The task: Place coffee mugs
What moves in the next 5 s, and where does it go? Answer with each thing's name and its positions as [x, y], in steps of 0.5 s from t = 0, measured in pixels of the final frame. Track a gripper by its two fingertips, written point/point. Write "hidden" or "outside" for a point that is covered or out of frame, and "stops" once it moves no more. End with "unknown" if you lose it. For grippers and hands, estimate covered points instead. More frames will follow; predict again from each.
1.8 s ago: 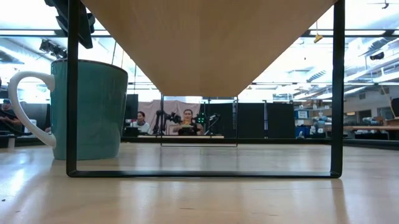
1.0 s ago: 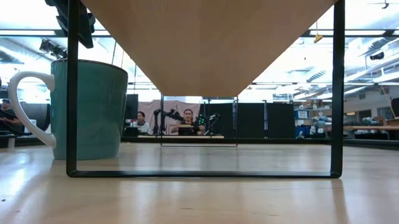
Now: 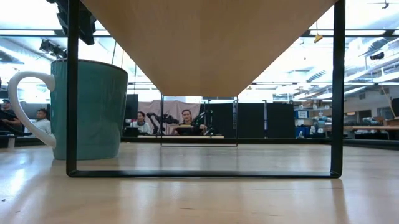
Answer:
teal mug with white handle: [82, 109] [82, 109] [82, 109] [82, 109] [82, 109] [72, 108] [73, 101] [70, 65] [59, 22] hidden hidden
left gripper: [90, 44]/[93, 32] [92, 54]/[93, 40] [93, 64]/[93, 49] [92, 75]/[92, 59] [87, 88]/[89, 73] [84, 84]/[86, 78] [89, 76]/[91, 73] [86, 40]/[88, 38] outside outside outside

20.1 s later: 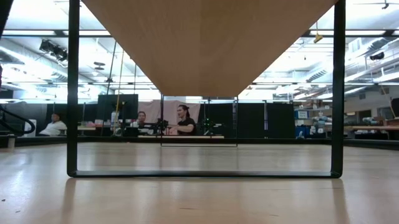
left gripper: outside outside outside outside outside outside outside [84, 13]/[80, 9] [94, 30]/[89, 24] [100, 42]/[95, 36] [105, 53]/[102, 47]
right gripper: outside outside outside outside outside outside outside [319, 13]/[319, 10] [317, 25]/[318, 22] [316, 32]/[317, 29] [314, 38]/[315, 35]

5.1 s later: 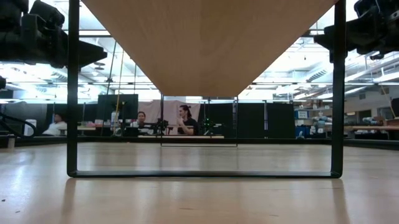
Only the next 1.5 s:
right gripper: [314, 40]/[315, 37] [311, 52]/[312, 49] [308, 59]/[309, 57] [308, 60]/[309, 57]

